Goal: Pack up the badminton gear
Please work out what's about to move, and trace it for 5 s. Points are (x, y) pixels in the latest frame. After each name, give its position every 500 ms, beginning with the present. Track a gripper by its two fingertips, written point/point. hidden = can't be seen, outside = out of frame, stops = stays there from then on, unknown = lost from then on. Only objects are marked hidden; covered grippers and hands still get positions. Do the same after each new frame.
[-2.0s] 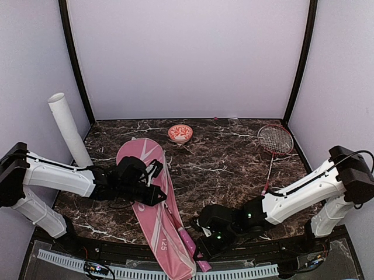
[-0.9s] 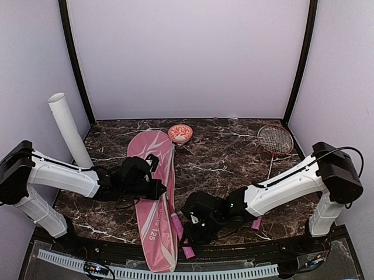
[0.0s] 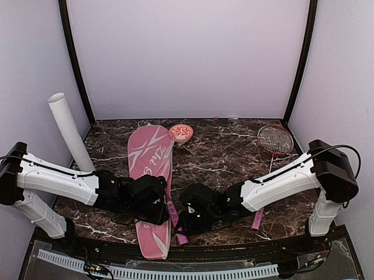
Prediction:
pink racket bag: (151, 185) (150, 185) (150, 184) (153, 183) (156, 182) (155, 181) (151, 179) (146, 177) (143, 176) stops
pink-handled badminton racket: (161, 178) (160, 177) (160, 177) (161, 176) (162, 175) (160, 174) (156, 173) (150, 171) (147, 170) stops
robot's left gripper: (161, 215)/(167, 216) (160, 220)/(169, 222) (162, 222)/(165, 223) (168, 218)/(168, 218) (173, 216)/(174, 216) (171, 212)/(171, 212) (169, 210)/(169, 210) (167, 207)/(168, 207) (164, 207)/(164, 207) (162, 208)/(163, 208) (171, 209)/(171, 209)
robot's right gripper: (176, 230)/(181, 231) (175, 230)/(180, 230) (174, 229)/(179, 229) (176, 227)/(182, 227) (175, 227)/(181, 227) (173, 225)/(178, 226) (171, 222)/(176, 223) (168, 221)/(172, 221) (165, 220)/(170, 220) (164, 220)/(168, 221) (172, 220)/(176, 220)

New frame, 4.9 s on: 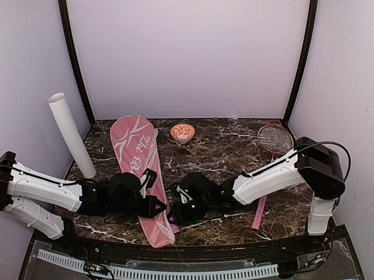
pink racket bag: (142, 175) (148, 177) (147, 176) (150, 179) (153, 182) (155, 184) (154, 185) (154, 185) (157, 185) (161, 185) (162, 186)
pink-handled badminton racket: (146, 169) (152, 171) (150, 169) hidden hidden hidden hidden hidden (160, 181) (163, 183) hidden
robot's left gripper: (165, 208)/(166, 208) (176, 212)/(176, 212) (178, 210)/(178, 210) (178, 209)/(178, 209) (176, 210)/(176, 210) (169, 214)/(169, 214) (165, 216)/(166, 216) (165, 216)/(165, 216) (162, 213)/(162, 213) (158, 209)/(164, 210) (157, 206)/(173, 210)
robot's right gripper: (167, 219)/(172, 219) (175, 223)/(180, 223) (173, 224)/(178, 224) (171, 225)/(175, 224) (169, 222)/(176, 221) (178, 199)/(188, 198) (170, 198)/(179, 197) (168, 201)/(176, 200) (173, 198)/(174, 198) (174, 187)/(175, 187) (173, 191)/(174, 191)

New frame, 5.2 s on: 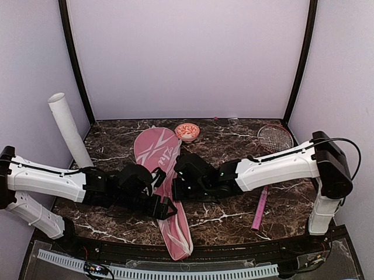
pink racket bag: (162, 187) (164, 187) (166, 188) (167, 188) (167, 188) (167, 188) (167, 188) (167, 188) (162, 188) (155, 184) (153, 181)
pink-handled badminton racket: (271, 169) (271, 169) (271, 169) (271, 169) (271, 169) (270, 169) (267, 168) (264, 167) (255, 170) (235, 180) (216, 192)
robot's left gripper: (159, 207)/(176, 211) (162, 208)/(178, 211) (167, 210)/(168, 210) (162, 210)/(162, 210) (163, 206)/(163, 206) (162, 202)/(163, 202) (178, 190)/(192, 192) (177, 199)/(190, 203) (173, 203)/(173, 203) (148, 187)/(149, 187) (149, 180)/(150, 180)
robot's right gripper: (173, 191)/(174, 191) (175, 192)/(175, 192) (177, 192)/(178, 192) (192, 185)/(212, 186) (248, 185)/(267, 191) (258, 197)/(270, 201) (257, 199)/(263, 201) (257, 198)/(263, 200) (257, 200)/(262, 201) (250, 220)/(255, 219) (254, 238)/(259, 235)

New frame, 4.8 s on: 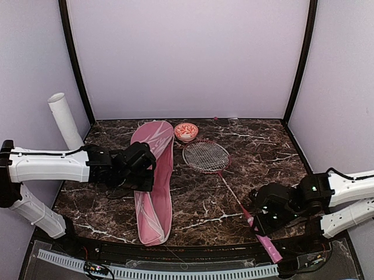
pink-handled badminton racket: (220, 188) (212, 197) (202, 193) (184, 190) (167, 185) (160, 184) (159, 183) (158, 184) (158, 184) (157, 184) (155, 183)
robot's left gripper: (148, 181)/(149, 181) (150, 179)/(151, 179) (151, 180)/(151, 180) (155, 185)/(156, 185) (163, 188)/(164, 188) (168, 191)/(168, 191) (160, 195)/(160, 195) stops
robot's right gripper: (252, 231)/(258, 228) (252, 243)/(258, 240) (244, 239)/(249, 234) (216, 228)/(222, 225) (186, 223)/(192, 221) (176, 214)/(182, 213) (180, 218)/(196, 214) (192, 229)/(204, 228) (186, 243)/(196, 241) (185, 246)/(189, 246) (181, 239)/(186, 239)

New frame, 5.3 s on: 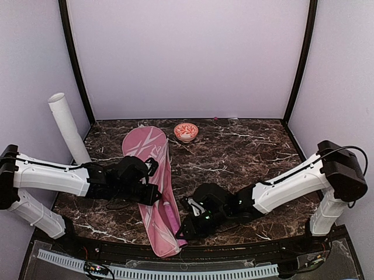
pink racket bag: (152, 187) (152, 186) (151, 183) (149, 179) (150, 177) (150, 174) (144, 173) stops
pink-handled badminton racket: (154, 181) (154, 180) (153, 177) (150, 173) (151, 171) (152, 169) (146, 167) stops
robot's left gripper: (160, 196)/(160, 196) (161, 194)/(161, 194) (158, 188)/(158, 189) (154, 185)/(155, 185) (158, 186)/(158, 186) (159, 187)/(160, 187) (158, 204)/(166, 206) (152, 205)/(162, 206) (154, 209)/(157, 209) (156, 205)/(157, 205) (157, 207)/(158, 207)
robot's right gripper: (177, 236)/(182, 236) (175, 235)/(180, 235) (175, 234)/(179, 234) (172, 232)/(176, 232) (169, 230)/(173, 230) (165, 229)/(170, 230) (164, 218)/(169, 218) stops

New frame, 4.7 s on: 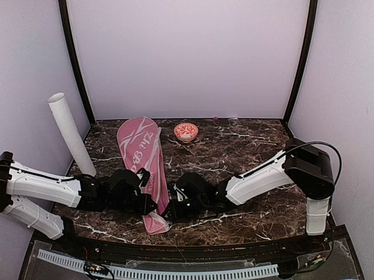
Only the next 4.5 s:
pink racket bag: (144, 171) (145, 172) (146, 174) (145, 174) (147, 174) (151, 174) (156, 174) (155, 181) (152, 179) (152, 178)
pink-handled badminton racket: (146, 167) (146, 167) (146, 169) (145, 170) (148, 171) (153, 171) (158, 171) (156, 179) (153, 177) (153, 176)
robot's left gripper: (156, 206)/(156, 206) (158, 208)/(158, 208) (155, 209)/(155, 209) (153, 208)/(153, 208) (151, 209)/(151, 209) (151, 209)/(151, 209) (147, 205)/(154, 206) (147, 196)/(161, 197) (149, 199)/(167, 204) (146, 199)/(167, 203)
robot's right gripper: (163, 217)/(167, 217) (162, 218)/(166, 218) (167, 201)/(180, 201) (168, 187)/(177, 187) (160, 185)/(168, 184) (161, 183)/(161, 183) (160, 172)/(160, 172) (160, 187)/(160, 187) (157, 181)/(157, 181) (157, 180)/(158, 180)

